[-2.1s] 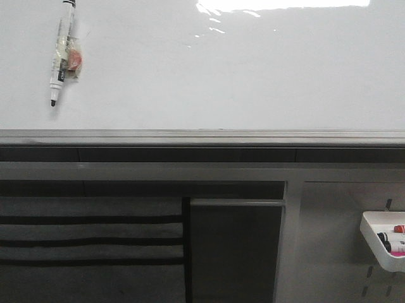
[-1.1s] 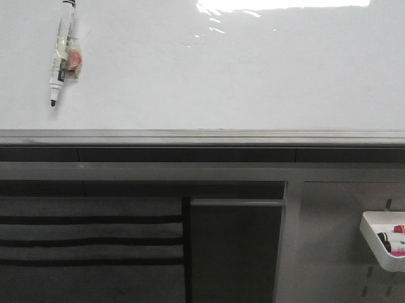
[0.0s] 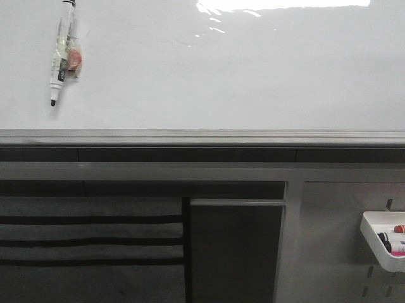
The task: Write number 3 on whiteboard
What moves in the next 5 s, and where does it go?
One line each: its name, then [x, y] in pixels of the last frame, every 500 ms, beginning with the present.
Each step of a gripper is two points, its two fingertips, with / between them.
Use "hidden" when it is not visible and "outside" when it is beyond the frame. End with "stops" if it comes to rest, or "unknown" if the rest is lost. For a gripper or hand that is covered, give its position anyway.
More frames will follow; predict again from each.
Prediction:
black whiteboard marker with taped red magnet: [64, 53] [64, 53] [64, 53] [64, 53] [64, 53] [64, 53] [64, 53] [64, 52] [56, 45] [58, 32] [84, 28]
left gripper: outside outside outside outside outside [71, 78]/[49, 38] [75, 81]/[68, 52] [73, 80]/[81, 62] [61, 74]/[67, 51] [46, 64]/[49, 48] [62, 67]/[65, 46]

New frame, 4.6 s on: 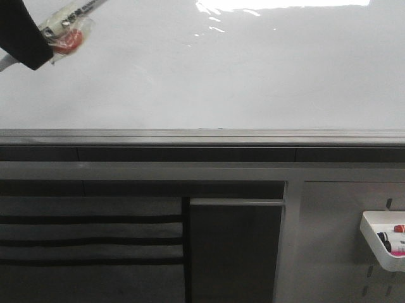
black whiteboard marker with taped red magnet: [59, 29] [90, 28] [121, 27] [121, 27] [121, 27] [158, 16] [270, 8] [358, 15] [296, 10] [247, 16] [236, 43]
left gripper: [43, 62]/[46, 48] [66, 68]/[70, 46] [90, 74]/[95, 44] [90, 74]/[95, 44] [90, 75]/[95, 44] outside outside outside outside outside outside
right gripper: outside outside outside [145, 11]/[170, 12] [151, 15]/[170, 13] outside outside [387, 9]/[401, 12] outside outside [237, 34]/[252, 39]

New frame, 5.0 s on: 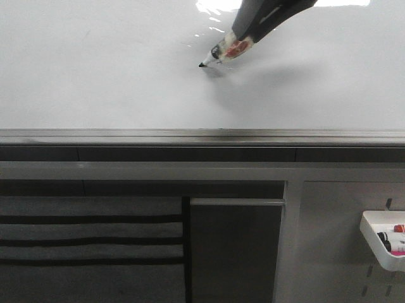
black whiteboard marker with taped red magnet: [236, 43] [255, 58] [229, 60] [203, 31] [212, 20] [160, 10] [161, 10] [161, 13] [89, 34] [16, 55] [15, 56]
left gripper: outside outside outside outside outside [71, 67]/[84, 30] [125, 64]/[130, 40] [125, 63]/[131, 43] [73, 77]/[82, 50] [21, 90]/[32, 56] outside
right gripper: [237, 34]/[252, 39] [256, 50]/[272, 55] [232, 52]/[249, 57] [213, 24]/[231, 27] [236, 18]/[251, 17] [185, 12]/[201, 9] [186, 12]/[202, 8] [186, 15]/[202, 11] outside outside outside

